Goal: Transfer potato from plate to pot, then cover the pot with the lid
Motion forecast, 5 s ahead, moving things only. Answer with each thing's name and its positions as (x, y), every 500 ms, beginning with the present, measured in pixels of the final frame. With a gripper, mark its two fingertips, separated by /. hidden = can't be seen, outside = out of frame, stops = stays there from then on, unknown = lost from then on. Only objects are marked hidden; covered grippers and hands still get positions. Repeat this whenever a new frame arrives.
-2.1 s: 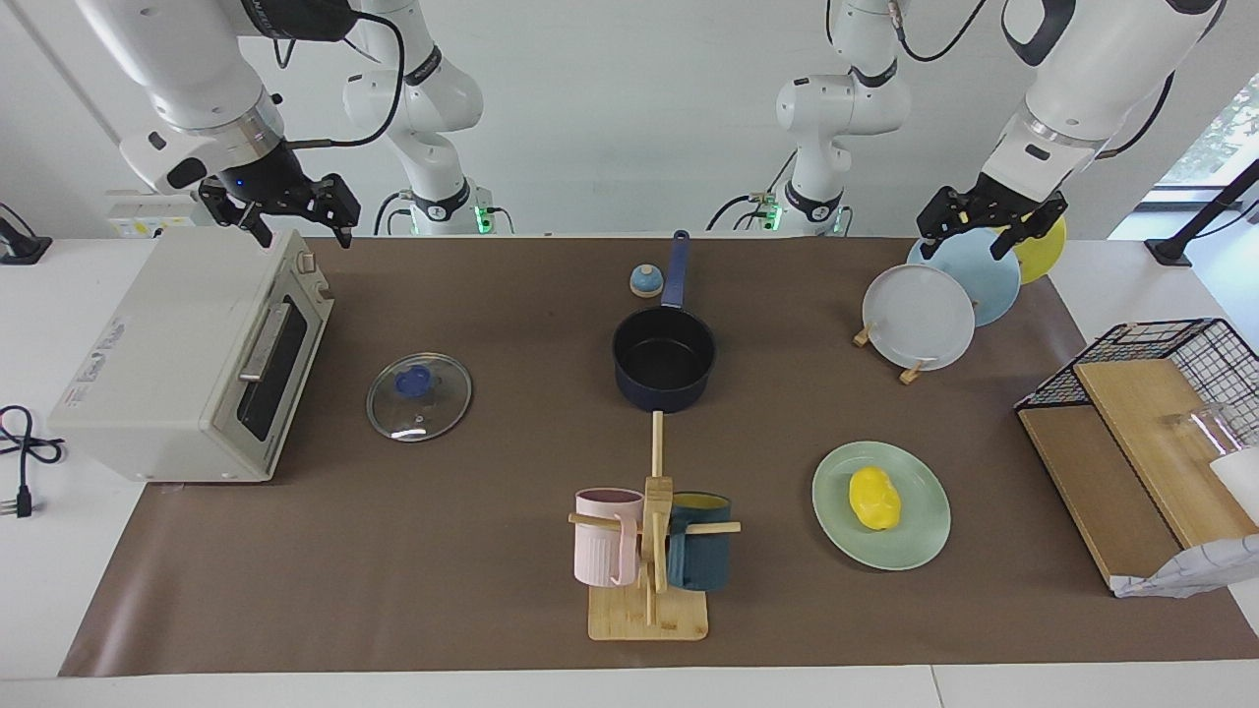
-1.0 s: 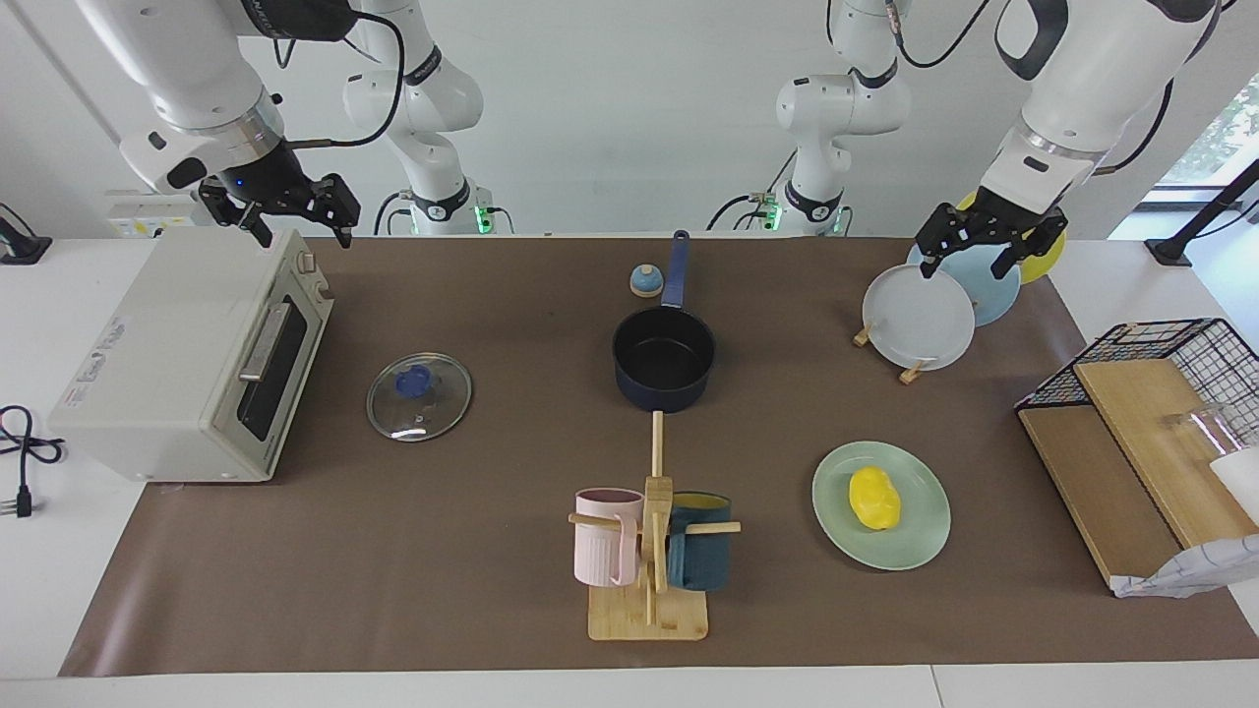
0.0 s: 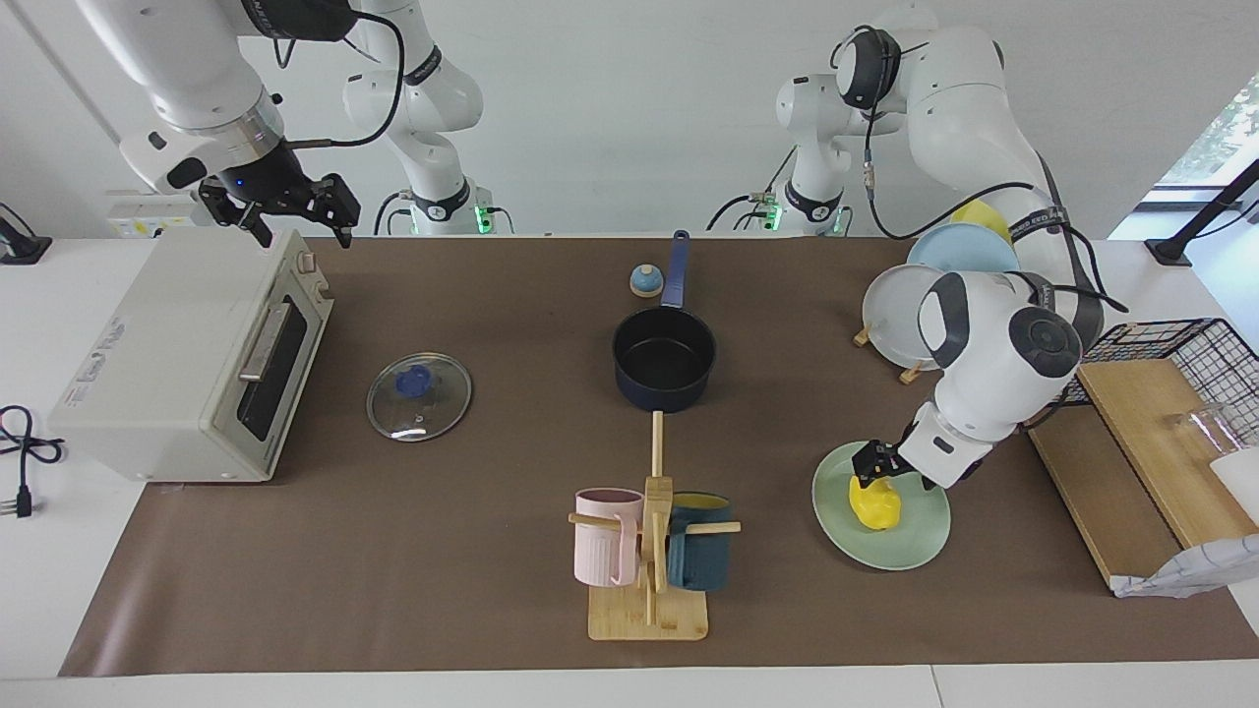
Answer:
yellow potato: (873, 498) (873, 498) (875, 499) (857, 458) (808, 362) (707, 334) (674, 343) (671, 349) stops
robot's left gripper: (861, 498)/(921, 499) (858, 510)/(917, 510) (856, 511)/(910, 510) (865, 509)/(904, 507) (809, 379)/(850, 370) (672, 341)/(710, 335) (654, 355)/(689, 351) (653, 366)/(688, 363) (652, 370)/(687, 368) (648, 369)/(682, 368) (642, 365)/(677, 365)
robot's right gripper: (270, 241)/(344, 242) (270, 241)/(344, 242) (270, 241)/(344, 242) (270, 241)/(344, 242) (270, 241)/(344, 242) (270, 241)/(344, 242) (270, 241)/(344, 242) (273, 245)/(346, 245) (306, 295)/(376, 292) (350, 372)/(413, 367) (375, 387)/(432, 381)

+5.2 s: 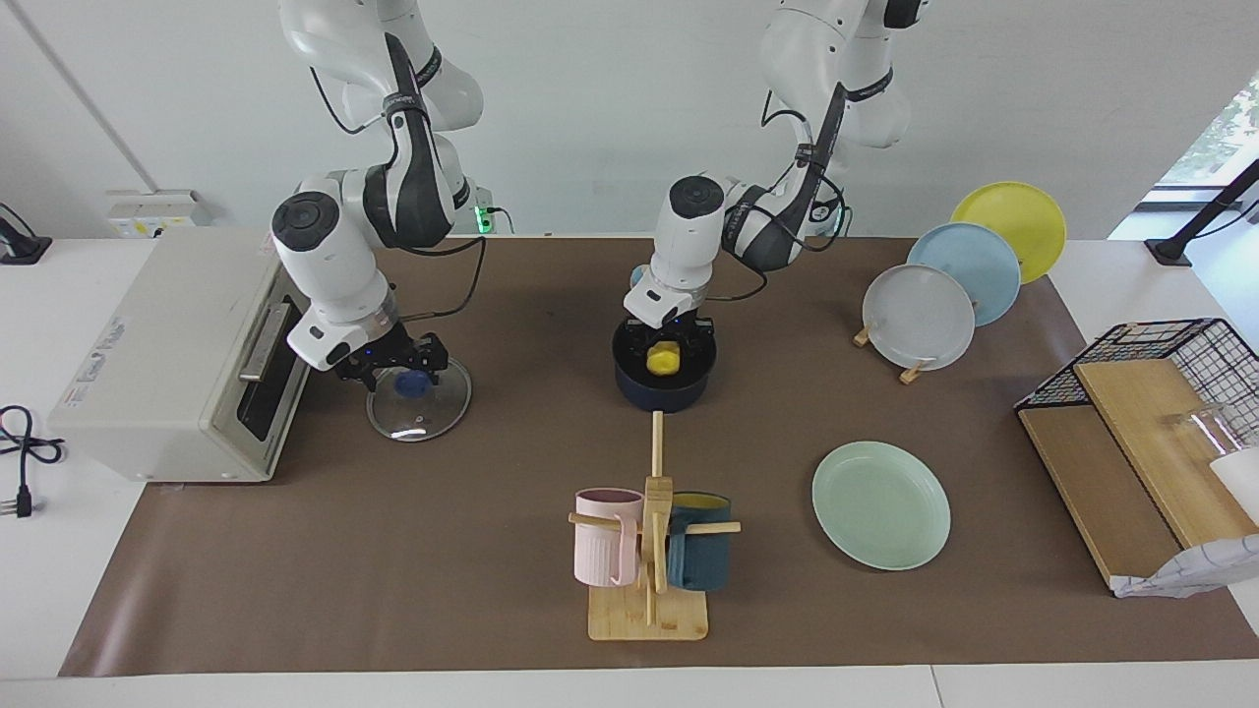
glass lid with blue knob: (419, 395) (419, 395) (419, 395) (419, 395) (419, 395) (419, 395) (418, 395) (415, 395) (436, 379) (530, 347) (623, 328)
robot's left gripper: (638, 363)/(683, 363) (639, 364)/(689, 364) (672, 357)/(726, 356) (787, 336)/(848, 332) (902, 292)/(966, 290) (909, 257)/(975, 255) (905, 265)/(971, 263) (900, 265)/(965, 264) (894, 263)/(960, 262) stops
robot's right gripper: (378, 385)/(435, 379) (382, 384)/(437, 375) (385, 385)/(439, 375) (384, 387)/(438, 375) (385, 390)/(438, 378) (387, 392)/(438, 381) (395, 392)/(433, 384) (393, 390)/(430, 382) (414, 370)/(456, 363) (527, 329)/(570, 327) (626, 317)/(665, 319)

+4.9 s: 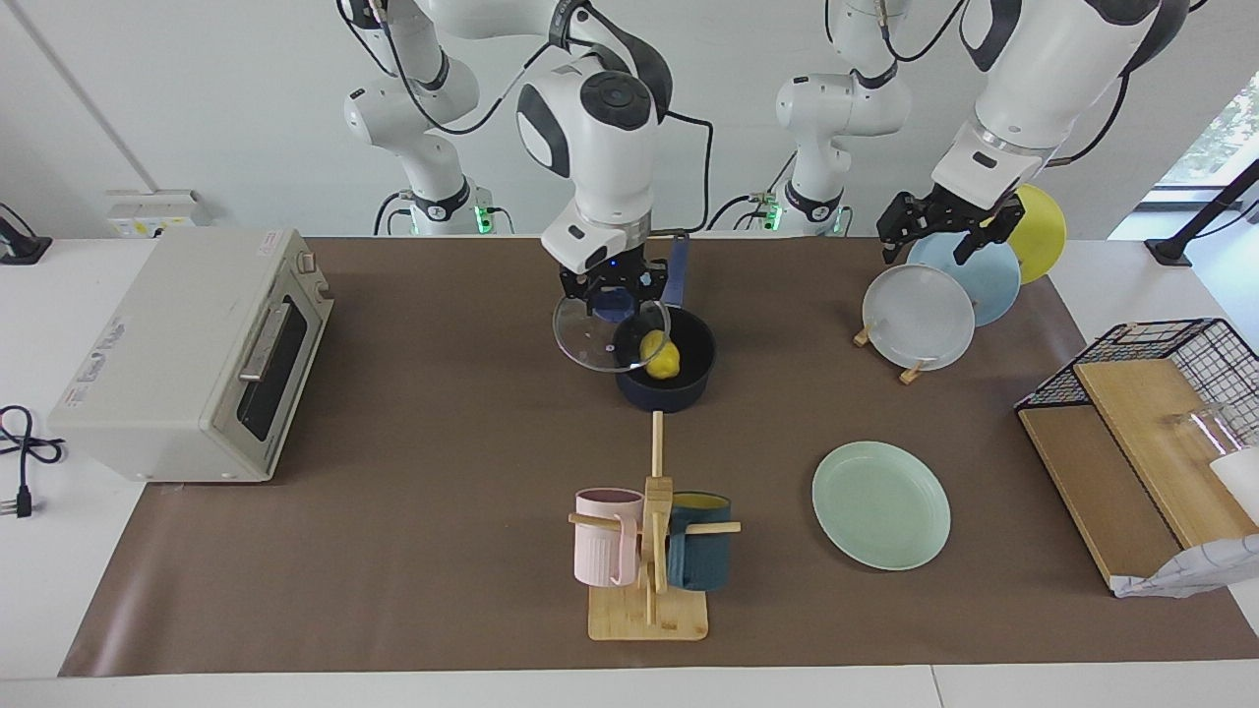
glass lid with blue knob: (612, 324) (660, 339) stops
robot's right gripper: (608, 313)/(649, 315) (643, 329)/(682, 331) (646, 334)/(683, 336) (647, 337)/(685, 339) (647, 337)/(684, 339) (631, 338)/(686, 341) (574, 348)/(635, 350) (426, 356)/(494, 357) (352, 302)/(423, 303) (327, 279)/(398, 276) (308, 264)/(380, 264)

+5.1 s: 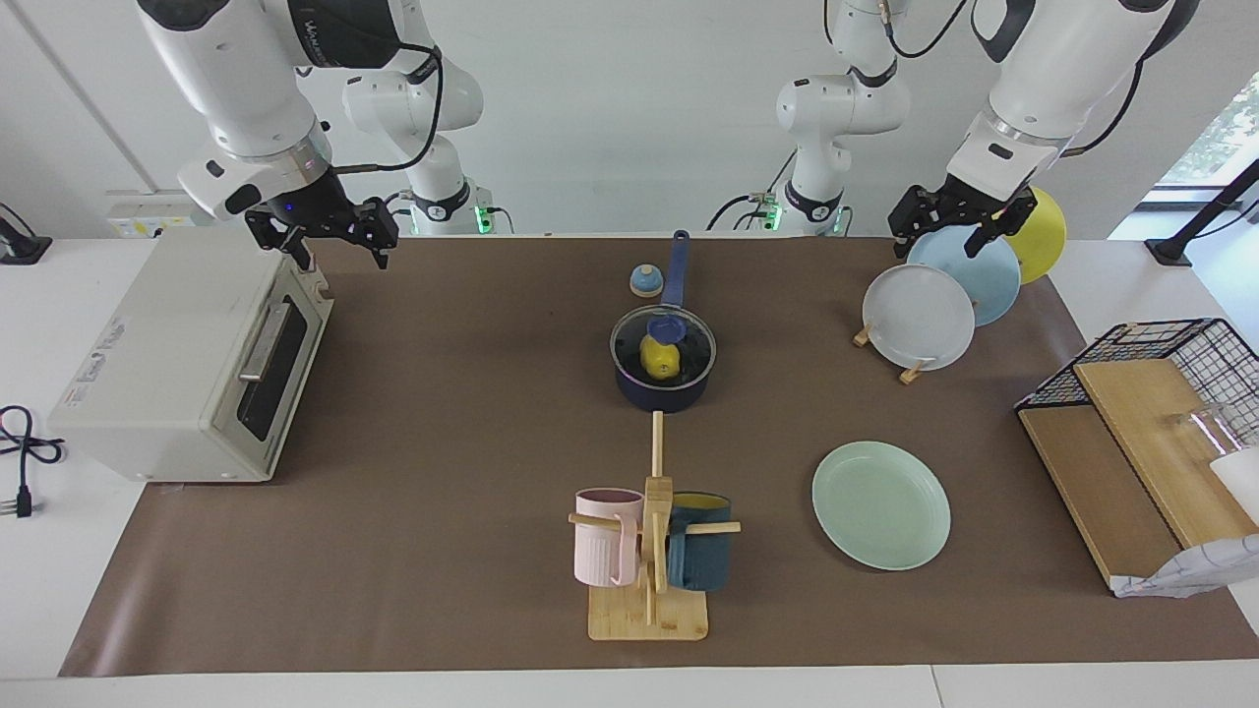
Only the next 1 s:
robot's right gripper: (307, 264)/(379, 264) (281, 263)/(353, 266) (276, 263)/(347, 265)

